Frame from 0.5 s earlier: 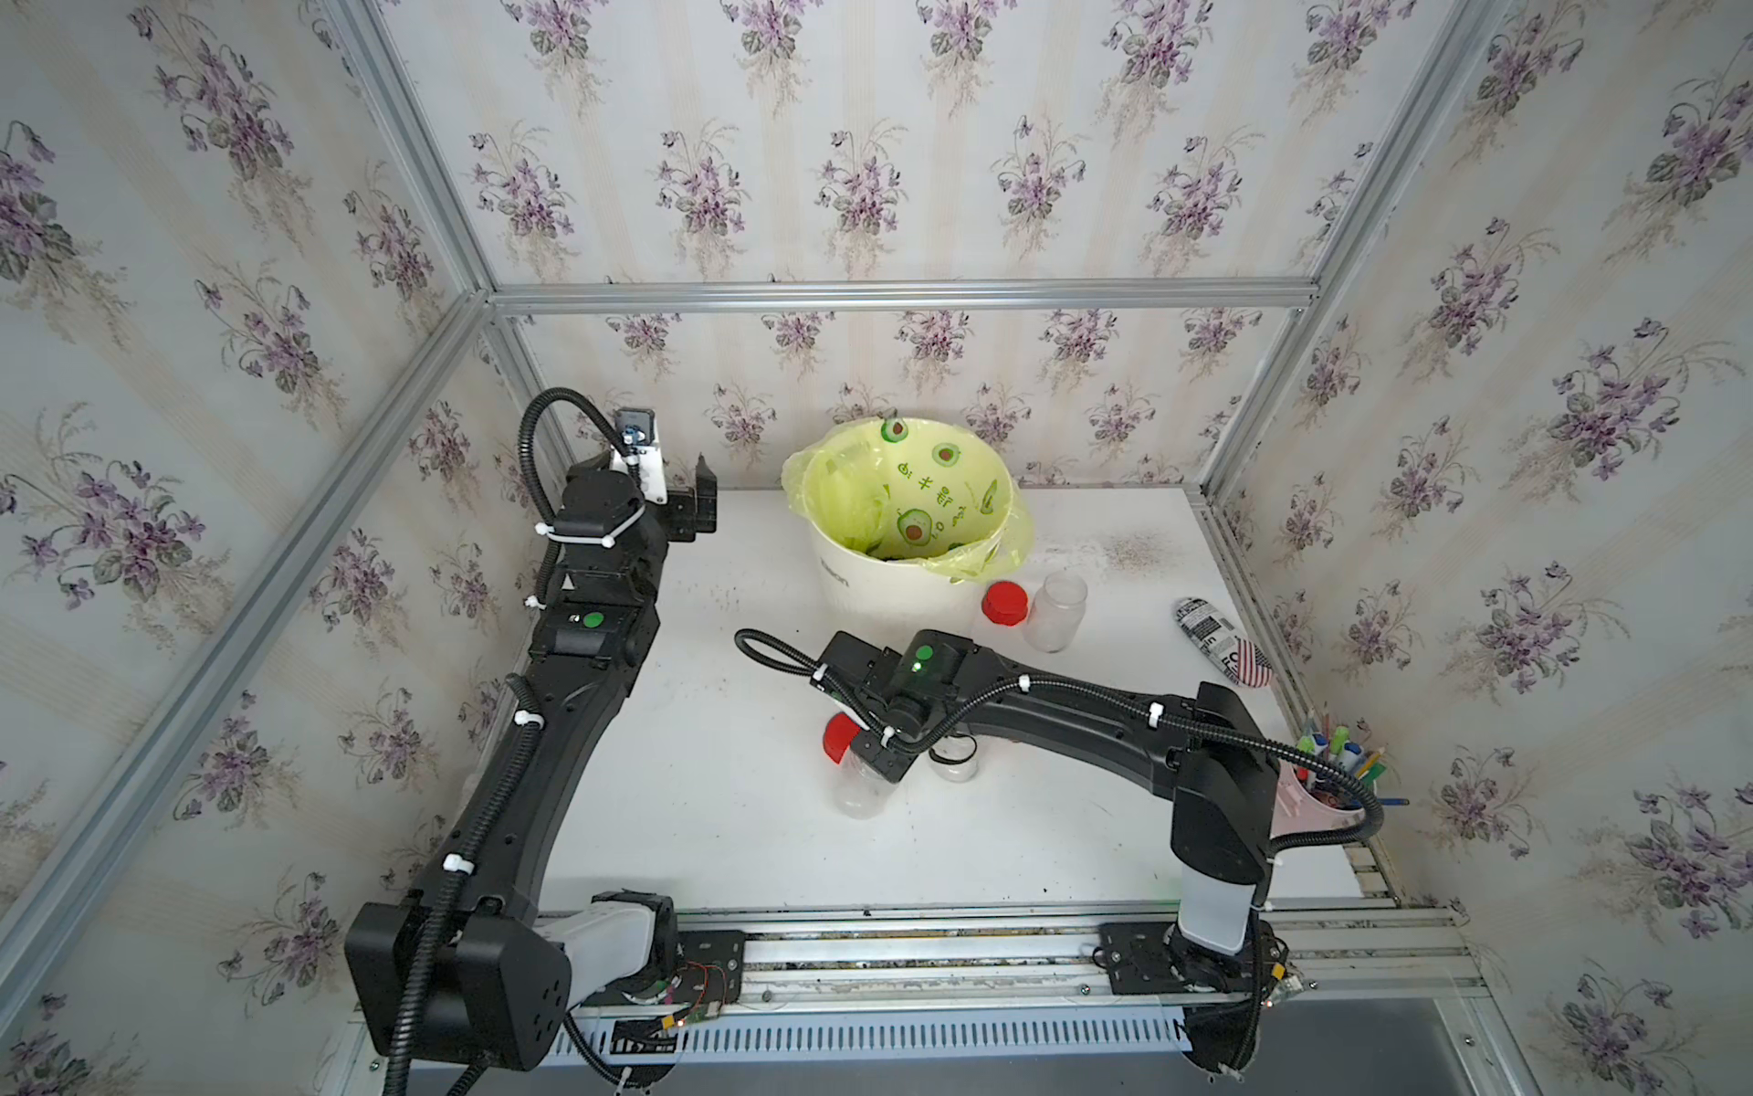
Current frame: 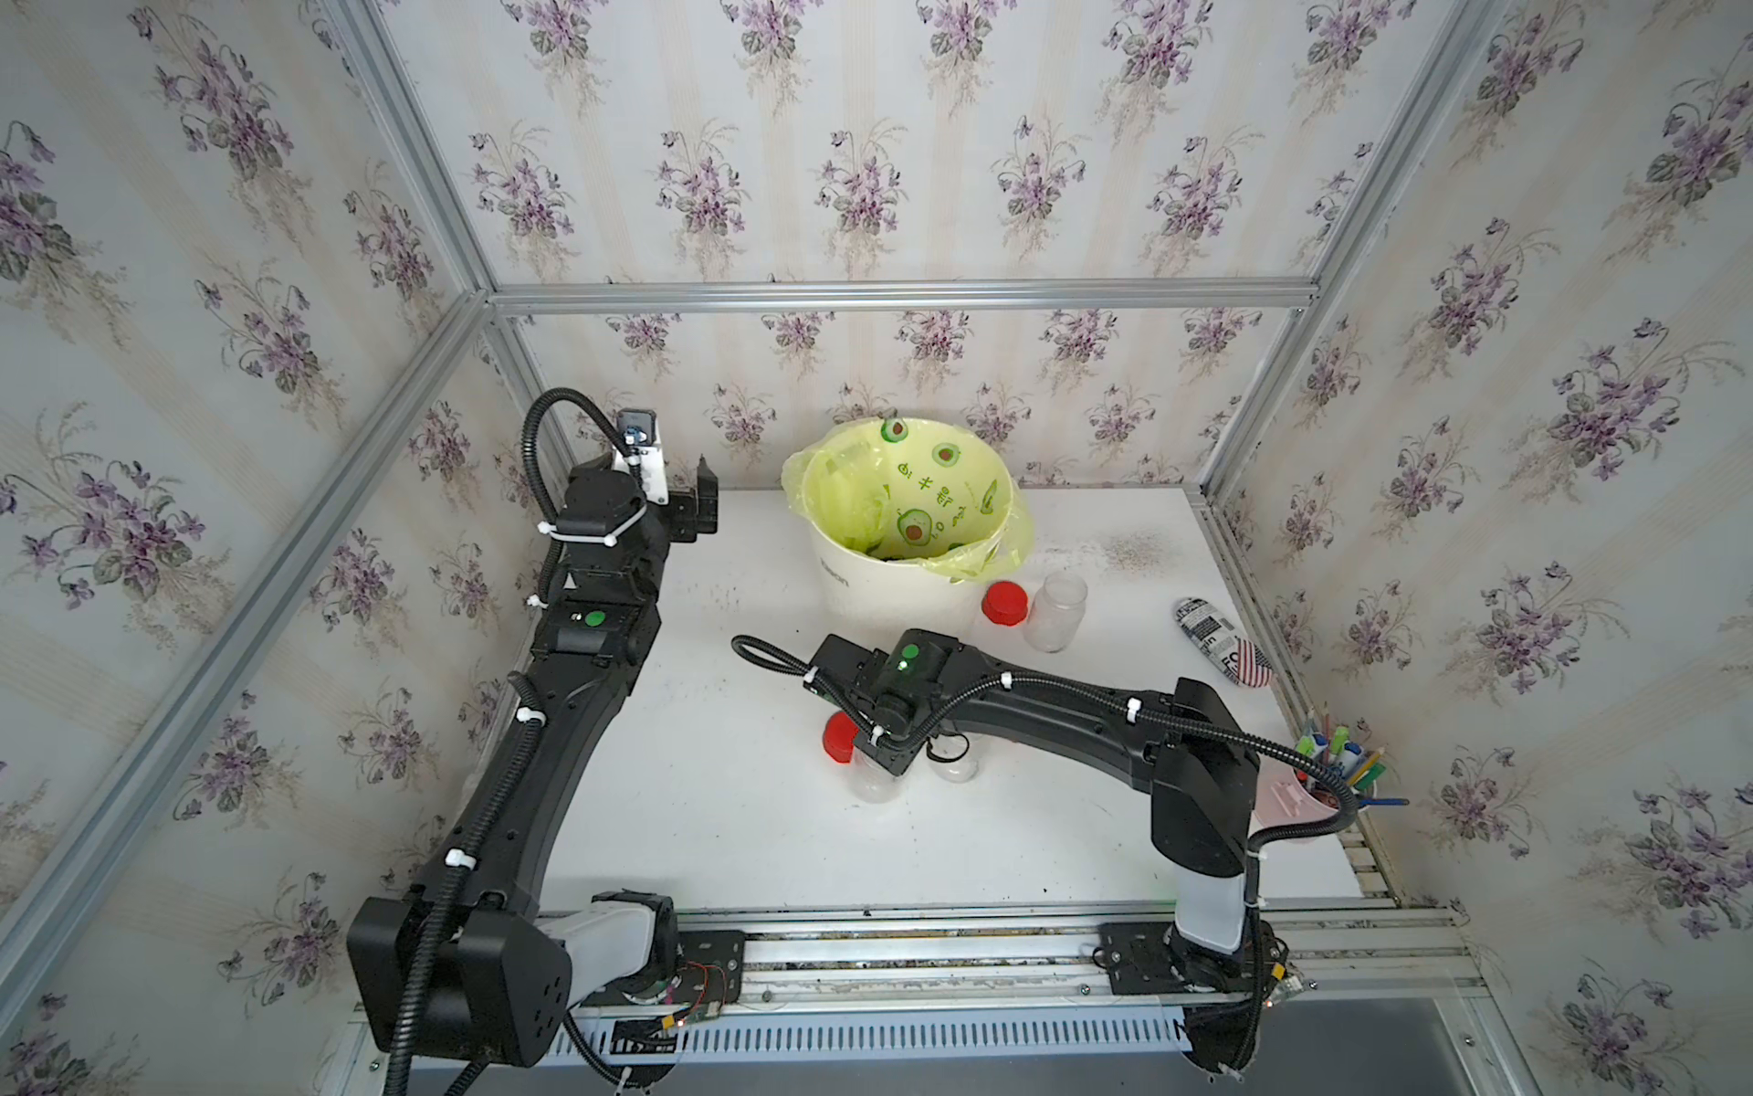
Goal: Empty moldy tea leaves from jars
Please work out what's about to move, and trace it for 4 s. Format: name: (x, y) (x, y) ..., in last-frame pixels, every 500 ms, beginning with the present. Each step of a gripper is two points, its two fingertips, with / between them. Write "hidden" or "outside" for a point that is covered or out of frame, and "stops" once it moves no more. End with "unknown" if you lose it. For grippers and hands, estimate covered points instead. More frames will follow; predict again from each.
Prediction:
robot's left gripper: (611, 457)/(699, 463) (613, 458)/(700, 463) (613, 458)/(701, 464) (617, 472)/(704, 478) (629, 542)/(711, 543) (645, 606)/(720, 602) (658, 626)/(729, 623) (684, 651)/(751, 656) (687, 632)/(754, 637)
robot's right gripper: (899, 734)/(902, 730) (895, 743)/(910, 722) (880, 738)/(911, 697) (881, 679)/(942, 622) (1029, 582)/(1101, 565) (1094, 635)/(1164, 639) stops

